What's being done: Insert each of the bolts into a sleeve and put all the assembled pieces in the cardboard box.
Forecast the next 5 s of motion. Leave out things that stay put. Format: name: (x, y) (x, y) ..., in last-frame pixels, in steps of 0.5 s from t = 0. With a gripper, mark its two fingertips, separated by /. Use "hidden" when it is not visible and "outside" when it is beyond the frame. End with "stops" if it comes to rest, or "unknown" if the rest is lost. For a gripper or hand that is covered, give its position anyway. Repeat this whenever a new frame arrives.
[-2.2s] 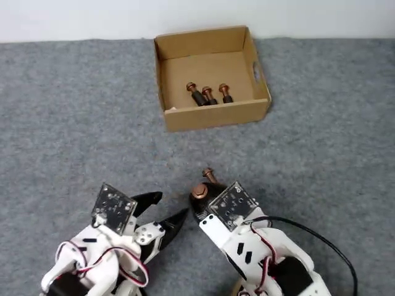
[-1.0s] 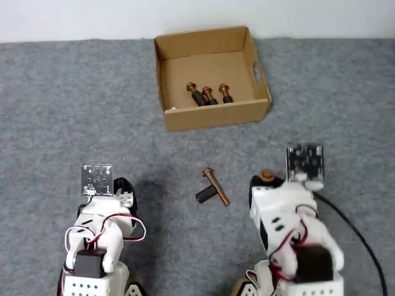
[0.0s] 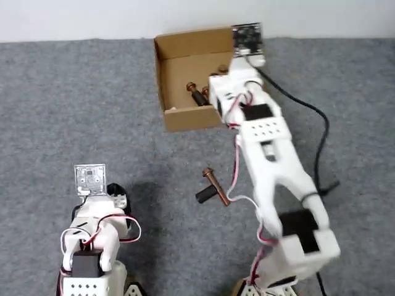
copper bolt with black sleeve: (225, 78) (215, 90) (207, 99) hidden hidden (208, 101) stops
copper bolt with black sleeve: (197, 95) (194, 96) (187, 99) (170, 104) stops
copper bolt with black sleeve: (210, 98) hidden hidden hidden (220, 97) stops
left gripper: (111, 184)/(115, 184) (111, 184)/(115, 184) (110, 184)/(114, 184) (105, 184)/(109, 184) (105, 184)/(109, 184) (105, 184)/(109, 184) (105, 184)/(109, 184) (107, 185)/(112, 185) (112, 185)/(116, 185) (116, 185)/(120, 185) (121, 179)/(126, 179)
right gripper: (229, 76)/(214, 78) (221, 91)/(207, 93) (215, 103)/(201, 107) (214, 119)/(198, 124) (209, 160)/(196, 171) (209, 185)/(206, 201) (205, 187)/(208, 200) (221, 185)/(222, 194) (249, 180)/(243, 186) (277, 176)/(265, 178) (293, 181)/(278, 180)

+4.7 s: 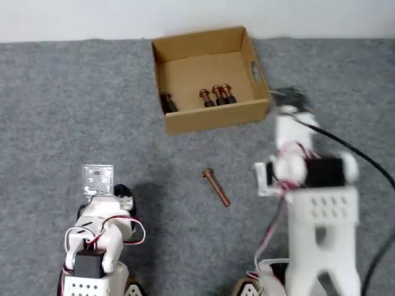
copper bolt: (216, 186) (216, 186) (216, 186) (216, 186) (216, 186) (216, 186) (217, 188) (218, 194) (220, 199) (217, 199) (209, 194)
left gripper: (117, 185)/(122, 185) (124, 174)/(129, 175) (131, 163)/(136, 164) (158, 168)/(168, 169) (184, 172)/(200, 174) (200, 176)/(219, 177) (200, 180)/(222, 180) (203, 186)/(230, 187) (206, 192)/(237, 195) (209, 196)/(227, 198) (204, 190)/(213, 191)
right gripper: (289, 174)/(273, 175) (296, 185)/(281, 184) (303, 197)/(288, 194) stops

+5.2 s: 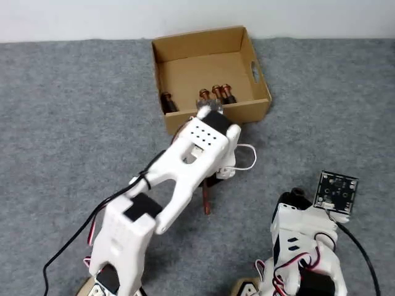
copper bolt: (206, 192) (201, 186) (191, 181) (177, 170) (169, 169) (175, 177) (175, 181) (178, 183) (186, 192) (202, 197) (237, 174)
black sleeve: (297, 196) (285, 194) (251, 196) (218, 200) (203, 203) (200, 202) (198, 200) (198, 198) (197, 200) (203, 199) (238, 177)
left gripper: (201, 186)/(209, 186) (197, 178)/(206, 178) (187, 175)/(198, 175) (170, 162)/(180, 160) (161, 162)/(171, 159) (167, 170)/(176, 168) (167, 174)/(177, 172) (171, 176)/(181, 174) (172, 185)/(190, 190) (166, 189)/(188, 199) (141, 172)/(146, 173)
right gripper: (303, 197)/(288, 194) (292, 195)/(276, 193) (258, 195)/(242, 197) (224, 195)/(210, 202) (208, 196)/(195, 205) (203, 194)/(191, 205) (200, 191)/(188, 203) (197, 189)/(187, 200) (197, 189)/(187, 202) (205, 186)/(194, 199) (243, 165)/(228, 172)

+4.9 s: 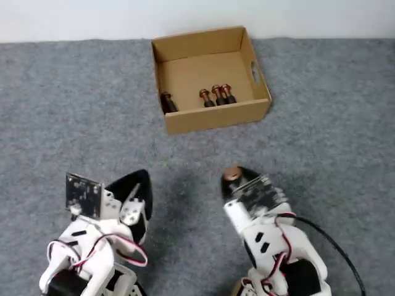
copper bolt: (233, 179) (255, 152) (268, 118) (247, 70) (228, 91) hidden hidden (231, 98) stops
black sleeve: (233, 183) (255, 157) (268, 123) (252, 71) hidden hidden hidden (230, 104) stops
copper bolt with black sleeve: (229, 96) (229, 96) (229, 96) (229, 96) hidden hidden hidden hidden (238, 100) stops
left gripper: (142, 171)/(147, 172) (137, 177)/(141, 178) (133, 184)/(137, 185) (132, 196)/(136, 197) stops
right gripper: (239, 169)/(224, 177) (261, 148)/(245, 151) (275, 117)/(258, 117) (253, 69)/(238, 69) (236, 93)/(222, 95) (238, 94)/(222, 97) (248, 94)/(231, 96) (266, 121)/(247, 120) (274, 163)/(258, 161) (268, 187)/(260, 186) (271, 204)/(264, 204)

